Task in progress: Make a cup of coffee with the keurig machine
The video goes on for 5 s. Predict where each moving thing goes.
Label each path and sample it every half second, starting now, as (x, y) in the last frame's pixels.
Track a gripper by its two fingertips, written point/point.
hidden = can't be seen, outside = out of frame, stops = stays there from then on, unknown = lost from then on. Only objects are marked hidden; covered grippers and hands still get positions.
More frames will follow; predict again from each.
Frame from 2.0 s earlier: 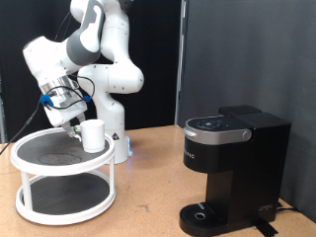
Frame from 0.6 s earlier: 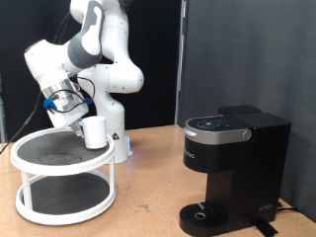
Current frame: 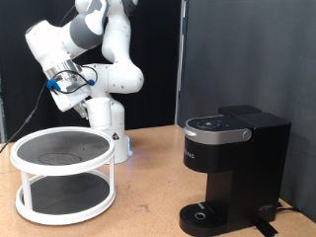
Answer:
white mug: (98, 114) (115, 118) (131, 122) (143, 127) (145, 136) (148, 152) (150, 159) (152, 166) (155, 176) (164, 184) (178, 187)
gripper: (86, 116)/(86, 116) (96, 116)/(96, 116) (117, 122)/(117, 122) (132, 128)/(132, 128) (131, 135)/(131, 135) (135, 150)/(135, 150) (137, 158)/(137, 158) (137, 164)/(137, 164) (142, 171)/(142, 171) (150, 182)/(150, 182) (165, 184)/(165, 184)

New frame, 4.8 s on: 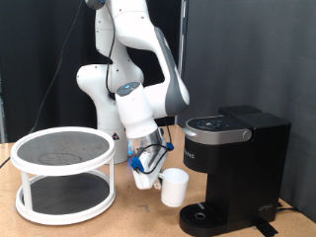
white mug: (173, 187) (184, 187) (190, 191) (193, 194) (194, 198) (194, 202) (195, 202) (197, 202) (200, 202) stops
gripper: (160, 184)/(160, 184) (170, 185)/(170, 185) (177, 189)/(177, 189) (179, 190)/(179, 190) (179, 190)/(179, 191) (180, 186)/(176, 196) (173, 182)/(168, 197) (172, 178)/(170, 193) (179, 175)/(178, 190) (173, 171)/(172, 185) (173, 162)/(173, 176)

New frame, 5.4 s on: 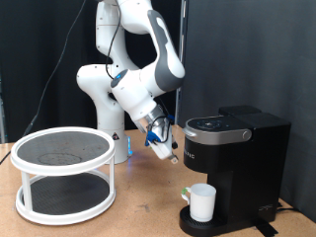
gripper: (176, 149)/(176, 160) (180, 125)/(182, 134) (181, 101)/(183, 109) (182, 84)/(183, 90) (182, 77)/(185, 79) (176, 76)/(184, 76) (179, 69)/(193, 73) (197, 73)/(216, 76) (205, 82)/(225, 87) (205, 93)/(221, 97) (204, 105)/(207, 106)

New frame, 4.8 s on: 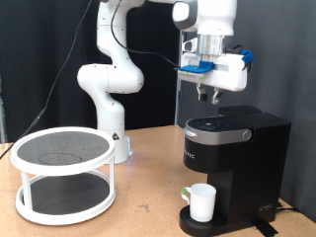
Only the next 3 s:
gripper: (204, 101)/(213, 103) (201, 111)/(202, 111) (204, 120)/(204, 120) (207, 122)/(207, 122) stops

